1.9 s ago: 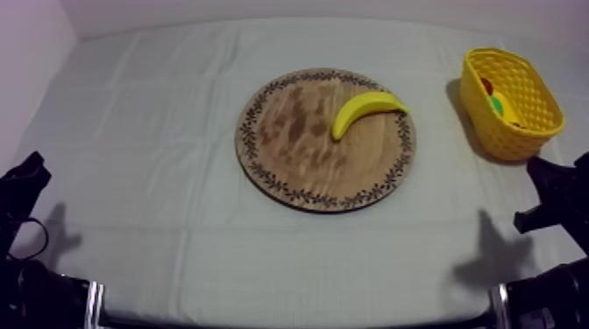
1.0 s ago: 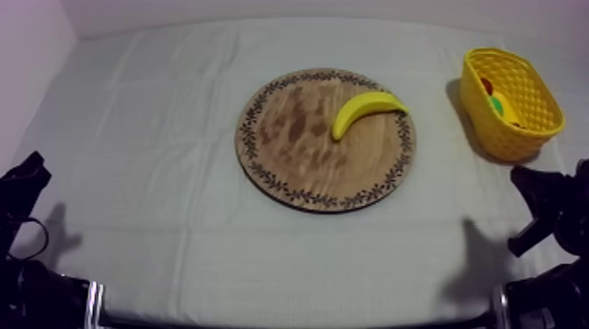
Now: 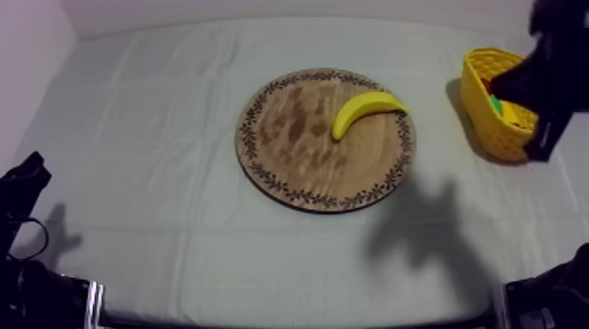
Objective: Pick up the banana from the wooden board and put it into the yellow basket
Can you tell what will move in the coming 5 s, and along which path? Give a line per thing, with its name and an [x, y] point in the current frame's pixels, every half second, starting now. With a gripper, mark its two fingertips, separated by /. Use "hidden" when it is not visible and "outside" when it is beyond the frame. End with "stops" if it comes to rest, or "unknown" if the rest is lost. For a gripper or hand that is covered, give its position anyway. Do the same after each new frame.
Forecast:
robot's right gripper: [496, 83]/[496, 82] [432, 29]/[432, 29] [409, 15]/[409, 15] [414, 7]/[413, 4] [412, 34]/outside [406, 46]/outside [383, 89]/[375, 34] [369, 116]/[361, 68] [361, 125]/[355, 79] [361, 125]/[356, 87] [358, 116]/[356, 96]

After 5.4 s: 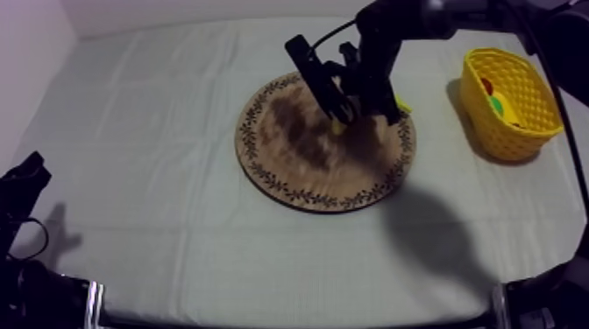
yellow banana: [365, 103] [384, 62] [407, 28] [447, 22] [486, 17] [499, 47] [512, 78] [520, 103] [512, 105] stops
robot's right gripper: [360, 112]/[359, 94] [372, 73]/[369, 53] [401, 33]/[400, 11] [426, 28]/[433, 10] [481, 17]/[495, 8] [520, 28]/[535, 24] [517, 65]/[532, 61] [507, 93]/[527, 88] [498, 88]/[538, 78] [505, 58]/[545, 51] [514, 52]/[543, 48]

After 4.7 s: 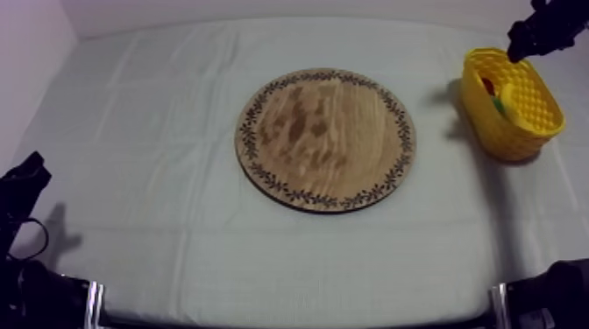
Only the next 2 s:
robot's right gripper: [510, 50]/[545, 45] [517, 65]/[538, 62] [525, 116]/[528, 114] [518, 168]/[518, 168] [507, 169]/[507, 169]

